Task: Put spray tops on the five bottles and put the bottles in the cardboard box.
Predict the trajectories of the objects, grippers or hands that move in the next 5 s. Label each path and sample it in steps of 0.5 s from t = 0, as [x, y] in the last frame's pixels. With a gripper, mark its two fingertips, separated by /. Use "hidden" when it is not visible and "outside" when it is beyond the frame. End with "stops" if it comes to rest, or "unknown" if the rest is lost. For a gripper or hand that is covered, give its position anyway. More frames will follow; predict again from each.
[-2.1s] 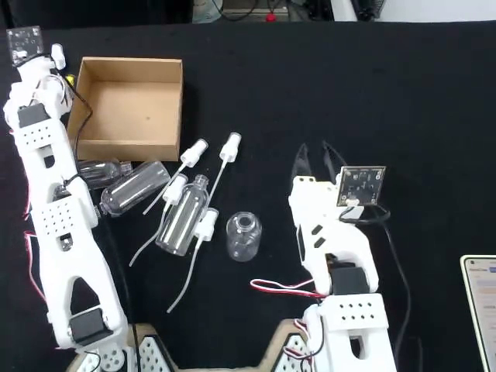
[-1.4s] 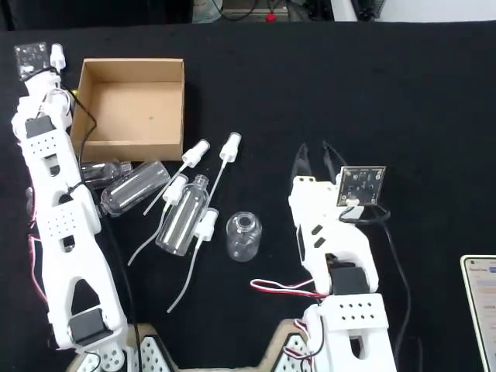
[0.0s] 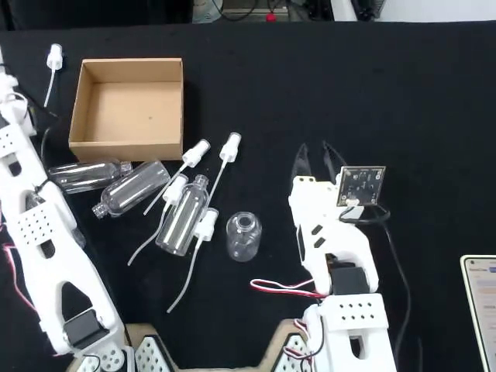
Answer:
left gripper: [6, 95]/[23, 91] [32, 94]/[52, 91] [47, 91]/[68, 88] [44, 86]/[66, 83] [43, 85]/[66, 82] [44, 88]/[69, 86] [46, 90]/[70, 89] [45, 88]/[65, 87] stops
right gripper: [304, 143]/[324, 141] [304, 143]/[324, 141] [304, 143]/[324, 141] [299, 144]/[320, 141] [291, 149]/[312, 145] [288, 156]/[307, 152] [284, 161]/[304, 158] stops

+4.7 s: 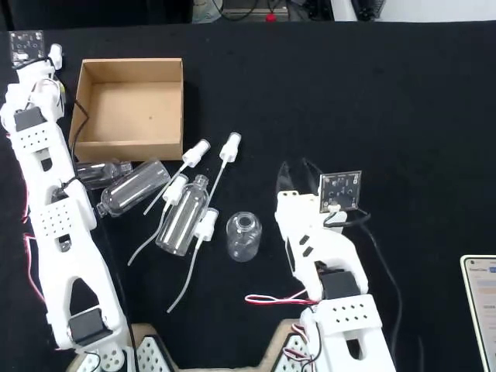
left gripper: [43, 85]/[63, 84] [44, 90]/[64, 89] [45, 91]/[63, 91] [46, 93]/[58, 93] [38, 97]/[46, 96] outside outside outside outside outside outside

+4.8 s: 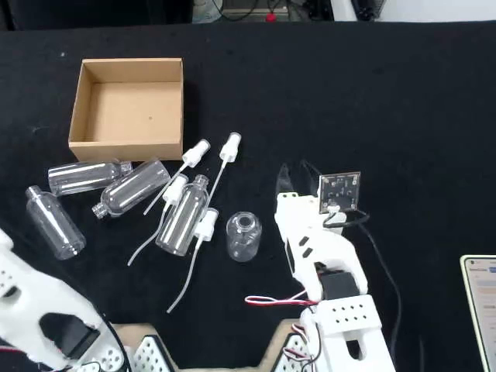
left gripper: outside outside outside outside outside [19, 129]/[29, 124] [78, 151]/[88, 151] [152, 180]/[163, 184] [222, 251]/[225, 260] [265, 286]/[265, 297] [251, 245]/[256, 255]
right gripper: [284, 164]/[302, 160] [284, 164]/[302, 160] [284, 164]/[302, 160] [284, 164]/[302, 160] [284, 164]/[302, 160] [284, 164]/[302, 160] [305, 167]/[324, 166] [332, 171]/[350, 172] [388, 185]/[406, 191] [439, 209]/[453, 220] [439, 215]/[453, 225]

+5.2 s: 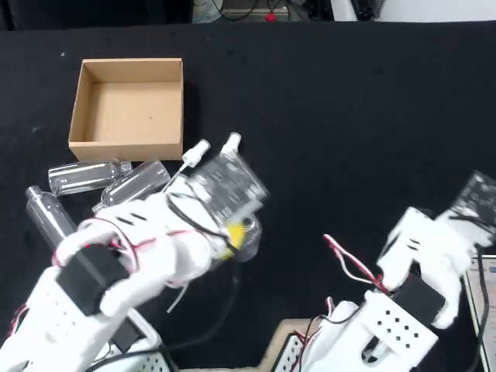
white spray top: hidden [163, 170] hidden hidden hidden hidden hidden [274, 182] stops
left gripper: [234, 215]/[243, 224] [164, 163]/[175, 168] [200, 132]/[210, 135] [273, 137]/[282, 141] [298, 146]/[309, 152] [209, 137]/[229, 140] [120, 127]/[148, 128] [46, 125]/[82, 122] [34, 152]/[71, 145] [22, 179]/[61, 167] [17, 195]/[56, 180]
right gripper: [426, 209]/[442, 219] [372, 183]/[390, 188] [366, 190]/[384, 194] [408, 206]/[423, 215] [404, 213]/[420, 222] [383, 196]/[401, 203] [362, 179]/[381, 184] [342, 166]/[363, 168] [326, 165]/[349, 166] [310, 163]/[335, 163] [301, 163]/[327, 162]

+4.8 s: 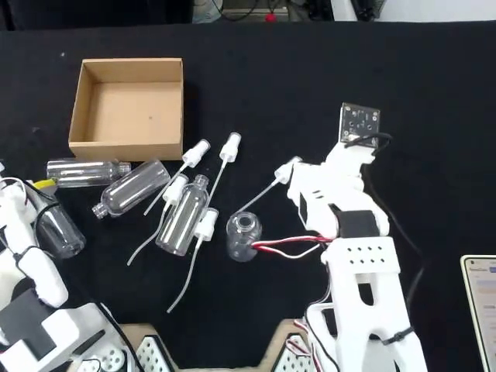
clear plastic bottle: [56, 223] [59, 222] [61, 220] [63, 219] [63, 221] [62, 223] [61, 224] [60, 226] [63, 227] [66, 227] [67, 227]
left gripper: [15, 195]/[54, 181] [19, 195]/[58, 179] [22, 194]/[61, 178] [25, 194]/[63, 178] [24, 197]/[60, 182] [24, 199]/[59, 184] [24, 200]/[58, 185] [25, 202]/[57, 186] [28, 204]/[57, 186] [31, 206]/[57, 186] [33, 208]/[57, 186]
right gripper: [301, 163]/[327, 161] [301, 164]/[327, 162] [301, 164]/[326, 163] [301, 165]/[326, 164] [301, 165]/[326, 164] [301, 166]/[326, 164] [300, 167]/[326, 165] [300, 168]/[325, 167] [291, 165]/[316, 169] [283, 163]/[306, 172] [277, 163]/[300, 175]

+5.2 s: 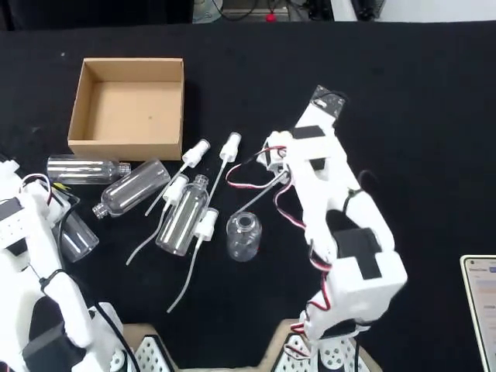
white spray top: [274, 182] [280, 182] [291, 128] [271, 64] [248, 46] [208, 57] [197, 69] [192, 103] [188, 141] [177, 148] [170, 146]
clear plastic bottle: [67, 226] [67, 226] [73, 192] [110, 153] [160, 167] [182, 180] [182, 181] [183, 181] [176, 182] [170, 184] [167, 184]
left gripper: [33, 208]/[57, 185] [33, 208]/[57, 185] [48, 167]/[76, 151] [84, 139]/[124, 126] [139, 141]/[182, 139] [170, 152]/[212, 163] [170, 152]/[211, 163] [170, 151]/[212, 163] [164, 149]/[204, 164] [158, 148]/[196, 167] [155, 147]/[189, 169]
right gripper: [277, 164]/[298, 177] [283, 162]/[299, 171] [299, 93]/[315, 99] [281, 17]/[302, 23] [252, 2]/[278, 10] [205, 17]/[234, 22] [189, 28]/[219, 29] [180, 69]/[210, 70] [172, 115]/[203, 111] [164, 134]/[195, 120] [170, 122]/[191, 105]

